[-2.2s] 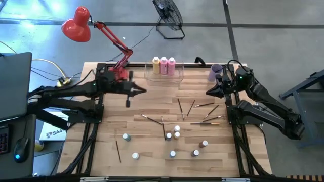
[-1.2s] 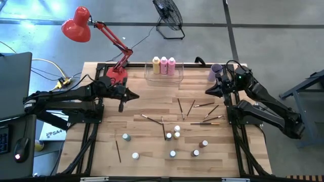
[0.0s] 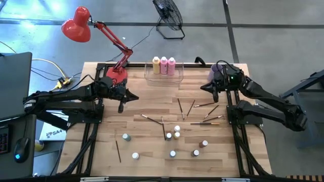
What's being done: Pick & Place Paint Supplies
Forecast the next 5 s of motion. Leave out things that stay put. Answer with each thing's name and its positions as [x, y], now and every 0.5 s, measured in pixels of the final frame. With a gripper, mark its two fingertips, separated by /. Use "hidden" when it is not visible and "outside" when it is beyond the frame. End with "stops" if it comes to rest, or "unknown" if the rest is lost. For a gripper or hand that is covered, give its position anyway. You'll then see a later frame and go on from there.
robot's right gripper: [200, 87]/[200, 87] [200, 90]/[200, 90] [197, 100]/[197, 100] [192, 102]/[192, 102] [193, 105]/[193, 103] [194, 106]/[194, 103] [194, 107]/[195, 105] [194, 106]/[195, 104] stops

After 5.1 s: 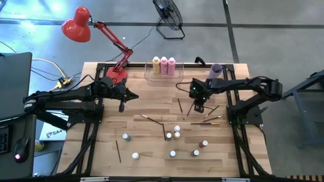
paintbrush with pink tip: [204, 106] [204, 94] [212, 75] [215, 68] [219, 61] [216, 59] [213, 58] hidden hidden hidden hidden
robot's right gripper: [194, 104]/[194, 104] [194, 89]/[194, 89] [203, 68]/[203, 68] [214, 52]/[214, 52] [215, 51]/[215, 51] [217, 54]/[217, 54] [217, 58]/[217, 58] [216, 59]/[216, 59] [213, 59]/[217, 59] [213, 53]/[217, 52] [201, 67]/[203, 65]

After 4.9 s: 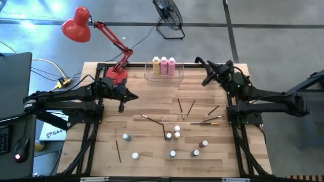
robot's right gripper: [204, 63]/[206, 61] [194, 84]/[195, 82] [193, 91]/[194, 89] [193, 91]/[194, 89] [194, 92]/[194, 90] [194, 105]/[194, 103] [196, 100]/[196, 100] [202, 107]/[202, 107] [202, 113]/[202, 113] [204, 114]/[204, 114] [204, 120]/[204, 120]

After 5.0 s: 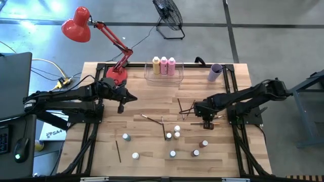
dark paintbrush with pale tip: hidden hidden hidden hidden [216, 118] [213, 116] [207, 107] [200, 95] [202, 83] [207, 70] [210, 66]
robot's right gripper: [204, 120]/[204, 120] [203, 117]/[203, 117] [204, 117]/[204, 114] [204, 118]/[204, 116] [203, 117]/[204, 117] [202, 115]/[202, 114] [196, 107]/[196, 107] [189, 92]/[189, 92] [197, 76]/[197, 76] [204, 58]/[204, 58] [210, 54]/[210, 54]

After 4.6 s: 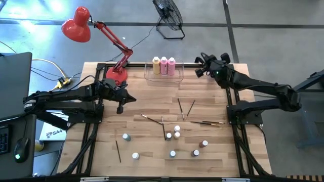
dark paintbrush with pale tip: [208, 68] [210, 66] [213, 64] [215, 64] [215, 70] hidden hidden hidden hidden [215, 72] [215, 72]
robot's right gripper: [205, 57]/[205, 57] [211, 53]/[211, 53] [213, 55]/[213, 55] [215, 59]/[215, 59] [214, 61]/[215, 61] [213, 61]/[216, 60] [210, 59]/[213, 58] [192, 82]/[192, 81] [191, 92]/[191, 92] stops

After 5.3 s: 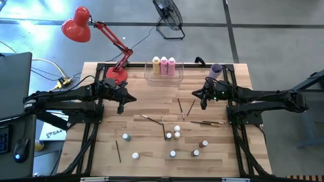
robot's left gripper: [137, 100]/[137, 100] [137, 100]/[137, 100] [137, 100]/[137, 100] [137, 101]/[137, 101] [139, 100]/[139, 100] [138, 100]/[138, 101] [130, 111]/[130, 112] [122, 126]/[122, 126] [117, 132]/[117, 132] [121, 132]/[117, 137] [125, 131]/[120, 136]

